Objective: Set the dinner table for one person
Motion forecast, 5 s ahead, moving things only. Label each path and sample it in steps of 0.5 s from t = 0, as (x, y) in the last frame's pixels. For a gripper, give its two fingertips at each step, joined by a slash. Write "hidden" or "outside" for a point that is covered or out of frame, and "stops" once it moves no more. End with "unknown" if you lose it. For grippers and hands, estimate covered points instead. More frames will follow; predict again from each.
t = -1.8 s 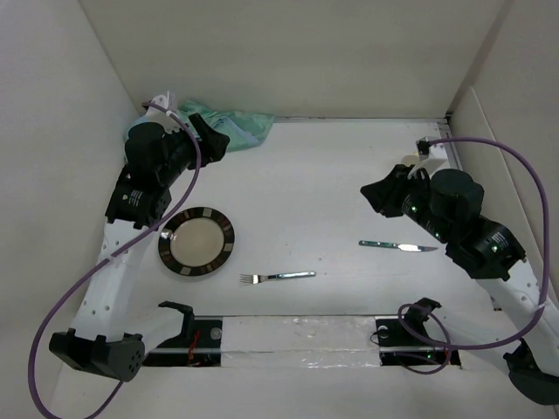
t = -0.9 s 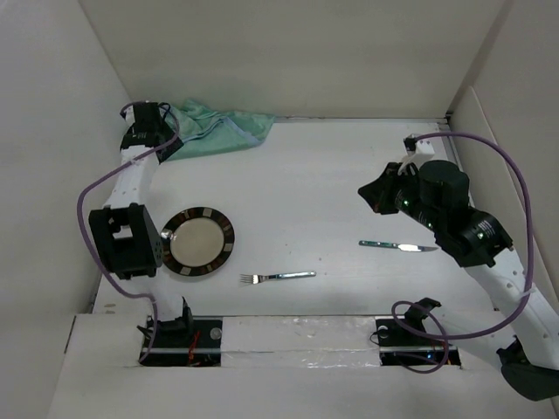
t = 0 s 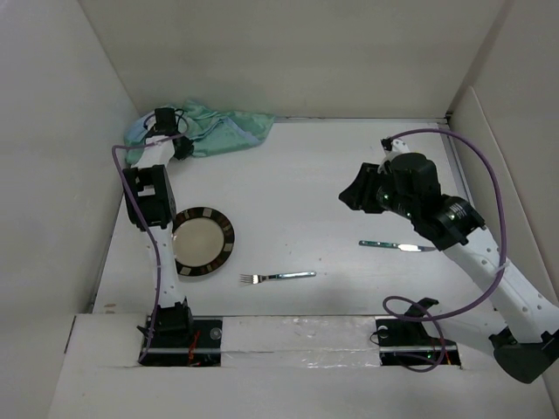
green cloth placemat: (199, 133) (250, 145) (273, 168) (273, 168) (273, 168) (273, 168) (277, 160) (298, 144) (287, 161) (251, 193) (244, 193)
robot's left gripper: (191, 153)/(192, 152) (257, 151)/(260, 148) (250, 146)/(252, 145) (249, 225)/(258, 218) (243, 233)/(253, 221) (242, 227)/(247, 220) (245, 201)/(246, 199) (316, 86)/(318, 84) (246, 58)/(249, 56) (193, 123)/(195, 121) (185, 118)/(187, 117)
robot's right gripper: (339, 195)/(350, 195) (328, 189)/(341, 190) (335, 195)/(335, 195) (335, 209)/(335, 209) (338, 211)/(344, 211) (340, 217)/(346, 217) (335, 219)/(350, 219) (332, 213)/(351, 215) (338, 187)/(361, 193) (311, 228)/(334, 234) (277, 218)/(298, 222)

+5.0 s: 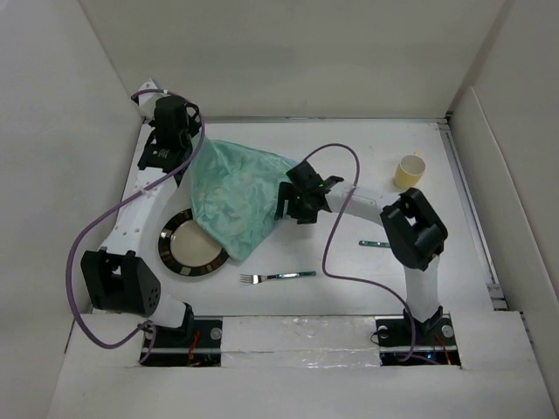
green cloth placemat: (244, 193) (261, 180) (275, 170) (277, 173) (275, 173) (275, 173) (282, 166) (291, 174) (295, 149) (298, 126) (300, 169)
robot's left gripper: (185, 118)/(187, 117) (184, 129)/(186, 127) (201, 150)/(203, 149) (201, 161)/(203, 159) (201, 166)/(203, 165) (200, 168)/(202, 167) (192, 134)/(194, 133) (184, 103)/(186, 101) (211, 86)/(213, 84) (213, 129)/(215, 127) (229, 197)/(231, 196)
robot's right gripper: (277, 218)/(298, 222) (294, 200)/(294, 200) (351, 176)/(366, 184) (339, 212)/(354, 220) (334, 210)/(342, 215) (339, 211)/(339, 211) (361, 151)/(361, 151) (415, 109)/(415, 109) (390, 91)/(390, 91) (388, 129)/(388, 129) (382, 201)/(382, 201)

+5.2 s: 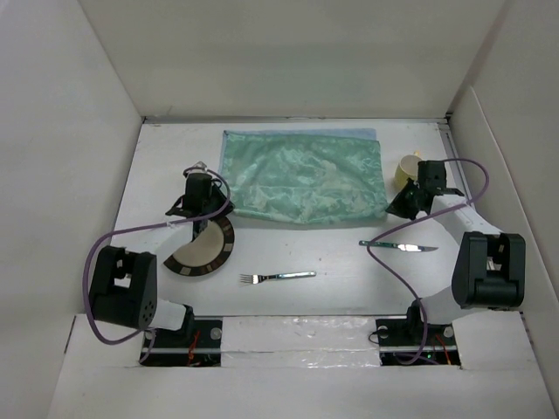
dark-rimmed plate: (197, 242) (197, 242) (197, 242) (197, 242) (197, 242) (189, 244) (177, 245) (199, 208) (227, 208) (265, 155) (291, 164)
robot's left gripper: (231, 205)/(233, 204) (226, 210)/(230, 208) (217, 201)/(227, 195) (202, 164)/(204, 163) (201, 164)/(206, 161) (212, 167)/(218, 165) (197, 155)/(204, 153) (188, 143)/(195, 140) (193, 146)/(200, 143) (197, 151)/(204, 150) (202, 160)/(209, 158)
robot's right gripper: (388, 210)/(388, 210) (393, 209)/(393, 209) (391, 203)/(399, 210) (304, 223)/(304, 223) (231, 244)/(246, 247) (212, 260)/(220, 262) (200, 267)/(200, 267) (220, 219)/(220, 219) (251, 211)/(251, 211) (291, 170)/(291, 170) (316, 176)/(316, 176)

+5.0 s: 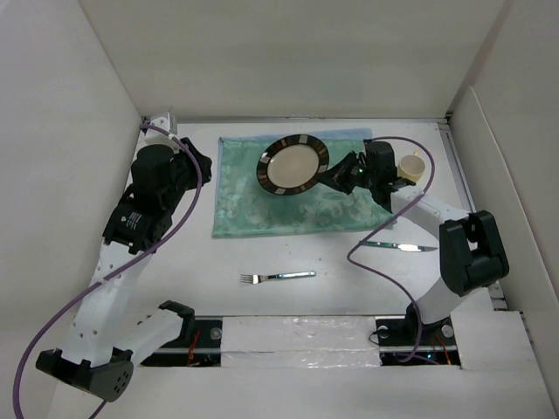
dark-rimmed plate: (293, 165) (297, 187) stops
yellow mug: (409, 171) (409, 171) (409, 171) (409, 171) (409, 170) (396, 150) (371, 129) (366, 146) stops
robot's left gripper: (202, 160)/(209, 158) (206, 170)/(213, 168) (209, 175)/(214, 173) (219, 182)/(227, 182) (221, 189)/(231, 189) (223, 189)/(232, 188) (220, 184)/(229, 183) (220, 184)/(230, 183) (222, 165)/(225, 165) (208, 146)/(218, 145) (200, 145)/(211, 143)
robot's right gripper: (315, 177)/(315, 177) (320, 201)/(320, 201) (334, 197)/(338, 200) (427, 158)/(438, 169) (423, 177)/(424, 178) (417, 144)/(417, 144) (382, 138)/(382, 138) (374, 140)/(384, 144) (358, 146)/(358, 146) (293, 266)/(309, 255) (282, 285)/(296, 270)

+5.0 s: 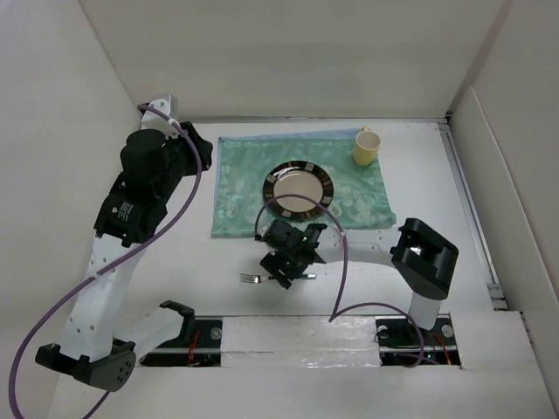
green-handled fork: (278, 277) (271, 260) (258, 229) (245, 199) stops
robot's left gripper: (199, 145)/(211, 143) (199, 145)/(210, 143) (198, 156)/(208, 154) (204, 161)/(214, 160) (212, 167)/(221, 166) (223, 177)/(231, 177) (239, 194)/(246, 195) (236, 196)/(244, 197) stops
robot's right gripper: (283, 284)/(295, 270) (278, 282)/(279, 282) (229, 188)/(231, 188) (244, 203)/(245, 203) (254, 194)/(258, 195) (374, 221)/(380, 229) (373, 231)/(378, 243) (363, 238)/(366, 246) (345, 251)/(345, 252) (370, 240)/(374, 255) (366, 236)/(368, 244)

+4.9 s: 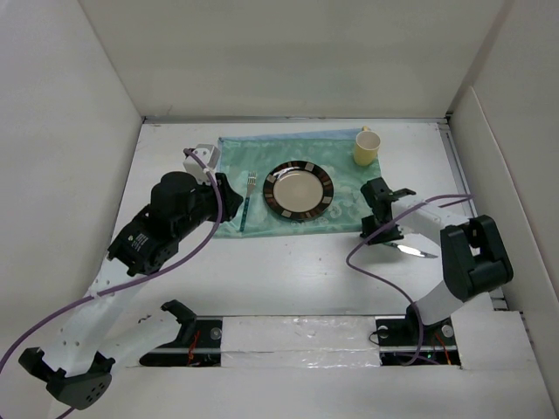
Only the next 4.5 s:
green-handled knife: (400, 247) (386, 242) (352, 264) (344, 274) (345, 266) (339, 182) (353, 173) (352, 190) stops
robot's left gripper: (234, 196)/(242, 197) (230, 194)/(238, 195) (231, 195)/(239, 196) (235, 196)/(242, 197) (235, 196)/(242, 197) (226, 193)/(235, 193) (226, 182)/(239, 180) (228, 182)/(240, 179) (225, 182)/(241, 177) (202, 126)/(227, 117)
robot's right gripper: (366, 234)/(369, 243) (353, 248)/(353, 249) (326, 280)/(333, 288) (333, 277)/(343, 286) (339, 278)/(339, 278) (340, 191)/(340, 191) (353, 182)/(353, 182) (352, 199)/(353, 200) (343, 198)/(358, 199) (356, 127)/(381, 129)

